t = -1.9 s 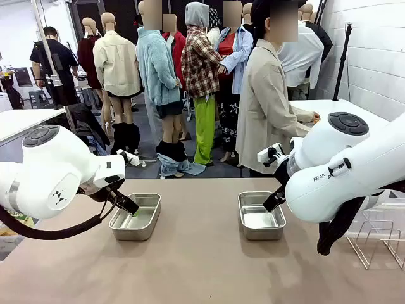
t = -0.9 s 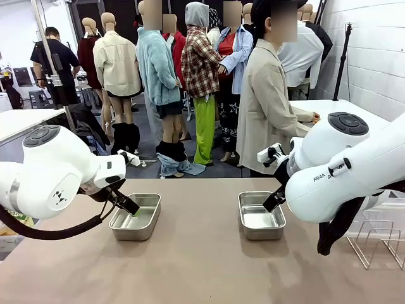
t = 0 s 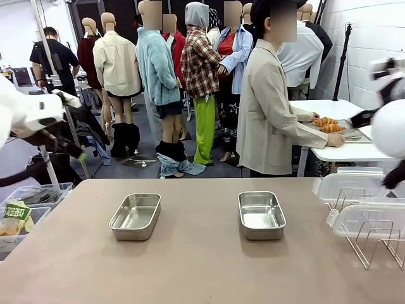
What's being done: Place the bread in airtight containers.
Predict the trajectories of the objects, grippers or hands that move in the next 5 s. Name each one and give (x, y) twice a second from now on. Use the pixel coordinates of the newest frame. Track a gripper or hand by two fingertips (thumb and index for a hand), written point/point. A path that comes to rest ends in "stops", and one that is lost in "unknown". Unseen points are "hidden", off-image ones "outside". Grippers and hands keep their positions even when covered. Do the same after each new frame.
perforated metal tray: (334, 131) (328, 126) (313, 124) (308, 123) (291, 130) (256, 140) (235, 151) (227, 160) (224, 165) stops
metal tongs: (346, 136) (340, 130) (318, 128) (302, 127) (274, 131) (227, 137) (200, 144) (189, 151) (186, 158) (184, 162) (186, 162)
golden croissant: (332, 128) (327, 123) (313, 120) (305, 119) (286, 126) (249, 138) (228, 148) (221, 156) (217, 162) (214, 165) (216, 165)
golden croissant: (325, 122) (320, 117) (314, 114) (314, 115) (301, 122) (275, 136) (258, 150) (253, 158) (252, 162) stops
hand on the left: (344, 138)/(342, 144) (339, 134)/(335, 141) (312, 131)/(307, 136) (293, 129)/(288, 134) (265, 134)/(258, 138) (217, 141)/(211, 145) (192, 143)/(186, 147) (180, 150)/(175, 154) (173, 159)/(167, 162) (169, 166)/(163, 168) (171, 166)/(165, 169)
hand on the right: (319, 117)/(315, 121) (314, 111)/(310, 116) (314, 108)/(310, 113) (318, 108)/(315, 113) (306, 115)/(307, 120) (286, 131)/(291, 136) (277, 149)/(283, 154) (276, 159)/(282, 163) (274, 161)/(281, 165) stops
robot's left gripper: (82, 160)/(60, 148) (57, 154)/(32, 143) stops
robot's right gripper: (384, 130)/(351, 135) outside outside stops

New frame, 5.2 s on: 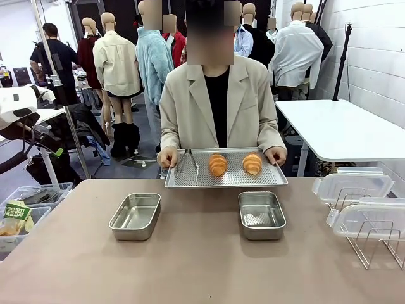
perforated metal tray: (225, 167) (239, 163) (239, 161) (237, 160) stops
metal tongs: (188, 161) (201, 157) (202, 156) (200, 155) stops
golden croissant: (217, 165) (231, 160) (231, 159) (229, 157) stops
golden croissant: (252, 163) (266, 160) (265, 159) (263, 157) (261, 157) stops
hand on the left: (173, 165)/(167, 168) (187, 160)/(181, 162) (189, 158)/(182, 160) (186, 157)/(180, 159) stops
hand on the right: (273, 161)/(280, 165) (286, 159)/(294, 161) (284, 158)/(291, 160) (282, 156)/(288, 159) (280, 156)/(287, 159) (279, 156)/(285, 158) outside outside outside outside outside
robot's left gripper: (57, 154)/(33, 143) (64, 155)/(40, 145) (102, 163)/(79, 155) (115, 180)/(93, 175) (122, 187)/(101, 182) (134, 209)/(113, 205) (133, 218)/(111, 215) (130, 223)/(114, 221) (127, 223)/(121, 222) stops
robot's right gripper: outside outside (361, 133)/(329, 135) (327, 173)/(297, 175) (314, 181)/(285, 184) (287, 204)/(261, 208) (288, 218)/(262, 220) (285, 223)/(266, 223) (277, 223)/(273, 223) stops

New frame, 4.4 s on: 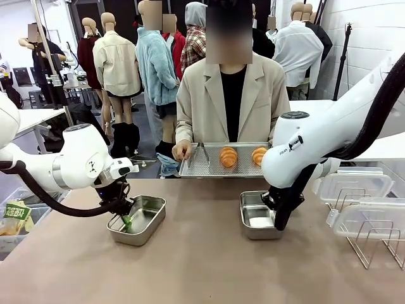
stainless steel container: (137, 220) (139, 217) (141, 214) (150, 191) (153, 174) stops
stainless steel container: (263, 215) (263, 213) (263, 212) (263, 197) (267, 179) (266, 184) stops
perforated metal tray: (237, 160) (236, 159) (235, 158) (234, 158) (233, 158) (232, 160) (232, 162) (231, 165) (230, 165) stops
metal tongs: (199, 154) (199, 153) (198, 152) (197, 153) (195, 153) (192, 155) (207, 138) (213, 148) (195, 131) (184, 132) (173, 133)
golden croissant: (228, 157) (227, 156) (226, 155) (225, 155) (223, 155) (222, 158) (223, 161) (219, 158) (200, 139) (185, 152) (170, 165)
golden croissant: (261, 156) (260, 155) (259, 154) (258, 155) (257, 153) (255, 156) (256, 158) (255, 159) (253, 160) stops
hand on the left: (186, 157)/(180, 159) (186, 157)/(180, 158) (185, 156)/(179, 158) (185, 156)/(178, 158) (184, 153)/(177, 154) (201, 152)/(187, 151) (212, 133)/(202, 139) (214, 139)/(208, 144) (196, 126)/(189, 134) (188, 126)/(180, 133) (180, 127)/(171, 131)
hand on the right: outside outside outside outside (277, 150)/(283, 153) (275, 153)/(282, 156) (275, 154)/(281, 157) (274, 155)/(281, 158) (273, 156)/(279, 158) stops
robot's left gripper: (125, 223)/(124, 223) (124, 223)/(124, 223) (125, 223)/(124, 223) (138, 195)/(137, 195) (139, 180)/(138, 180) stops
robot's right gripper: (276, 222)/(275, 222) (276, 222)/(275, 222) (276, 222)/(275, 222) (278, 203)/(277, 203) (282, 189)/(281, 189) (282, 194)/(281, 194) stops

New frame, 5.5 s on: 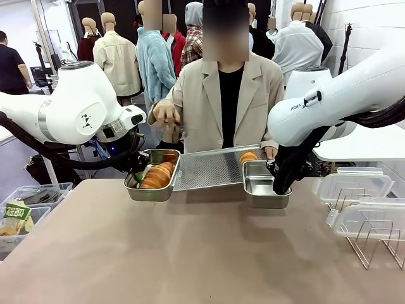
stainless steel container: (153, 175) (153, 175) (153, 175) (151, 180) (146, 189) (134, 213) (135, 224) stops
perforated metal tray: (227, 167) (225, 165) (219, 167) (220, 166) (224, 165) (237, 162) (241, 161) (236, 161) (232, 161) stops
metal tongs: (170, 129) (197, 152) (191, 155) (195, 154) (201, 153) (216, 152) (220, 153) (216, 154) (213, 154) (216, 149) (229, 146)
golden croissant: (158, 176) (158, 176) (158, 176) (155, 181) (151, 191) (139, 214) (139, 225) stops
golden croissant: (249, 160) (249, 161) (243, 161) (244, 162) (248, 161) (259, 158) (263, 158) (259, 157) (255, 157) stops
hand on the left: (178, 121)/(170, 127) (202, 148)/(194, 152) (195, 150)/(187, 156) (199, 149)/(191, 154) (205, 148)/(197, 152) (219, 145)/(210, 151) (224, 145)/(214, 151) (220, 146)/(210, 151) (217, 146)/(207, 152) (218, 142)/(210, 148) (226, 138)/(219, 145)
robot's left gripper: (139, 181)/(139, 181) (139, 181)/(139, 181) (139, 181)/(139, 181) (139, 181)/(139, 181) (129, 197)/(129, 197) (120, 221)/(119, 221) (123, 227)/(118, 228) (126, 204)/(109, 205) (83, 177)/(54, 176) (60, 174)/(28, 174) (62, 173)/(31, 174)

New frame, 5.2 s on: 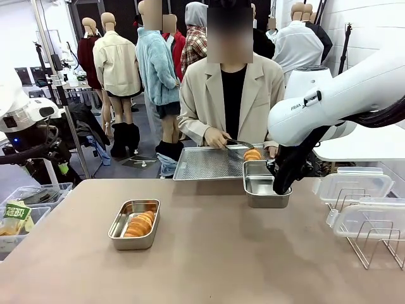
stainless steel container: (266, 184) (266, 184) (266, 184) (266, 184) (266, 184) (266, 184) (266, 184) (266, 184) (265, 191) (259, 215) (259, 214)
perforated metal tray: (230, 162) (231, 163) (231, 161) (232, 162) (232, 163) (228, 163) (220, 165) (215, 166) (217, 166) (218, 164) (221, 165)
metal tongs: (236, 145) (239, 146) (223, 136) (237, 156) (232, 149) (228, 151) (223, 157) (219, 158) stops
golden croissant: (252, 158) (256, 152) (243, 142) (254, 169) (257, 181) (259, 185) (259, 185) (259, 185) (257, 192) (253, 216) (252, 215)
hand on the left: (230, 137)/(225, 144) (230, 138)/(226, 144) (216, 129)/(213, 137) (228, 144)/(223, 153) (226, 137)/(220, 147) (217, 146)/(213, 153) (212, 150)/(211, 157) (208, 150)/(207, 158) (204, 150)/(200, 158) (178, 152)/(171, 158) (181, 159)/(173, 164)
hand on the right: (272, 155)/(278, 158) (273, 155)/(279, 157) (273, 154)/(280, 156) (274, 153)/(280, 156) (274, 154)/(280, 156) (270, 156)/(276, 158) (262, 158)/(268, 160) (256, 158)/(263, 160) (259, 158)/(265, 161) (259, 158)/(265, 160) (260, 155)/(266, 158)
robot's right gripper: (282, 193)/(281, 193) (282, 193)/(281, 193) (282, 193)/(281, 193) (282, 193)/(281, 193) (282, 193)/(281, 193) (282, 193)/(281, 193) (282, 193)/(281, 193) (282, 193)/(281, 193) (280, 199)/(279, 199) (273, 221)/(272, 221) (277, 217)/(268, 217)

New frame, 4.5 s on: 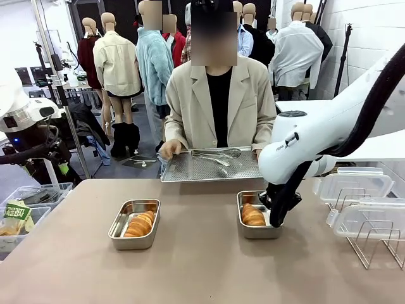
perforated metal tray: (218, 164) (221, 165) (225, 165) (240, 156) (273, 135) (300, 133) (327, 130) (336, 131) stops
metal tongs: (217, 156) (218, 157) (223, 157) (241, 149) (268, 130) (300, 132) (332, 134) hidden hidden hidden hidden
hand on the left: (178, 152)/(171, 158) (181, 159)/(173, 164) (187, 164)/(179, 168) (210, 157)/(204, 161) (252, 139)/(246, 144) (293, 138)/(287, 143) (334, 138)/(328, 142) (346, 139)/(342, 144) (344, 136)/(340, 141) (330, 131)/(327, 136) (296, 138)/(291, 144)
hand on the right: (259, 158)/(265, 160) (260, 155)/(266, 158) (263, 152)/(268, 155) (273, 141)/(277, 145) (285, 120)/(290, 123) outside outside outside (315, 114)/(313, 118) (314, 114)/(313, 115) (315, 121)/(318, 118)
robot's right gripper: (273, 221)/(272, 221) (277, 217)/(268, 217) (286, 204)/(263, 203) (307, 181)/(277, 183) (325, 173)/(296, 179) (361, 174)/(334, 183) (363, 176)/(338, 185) stops

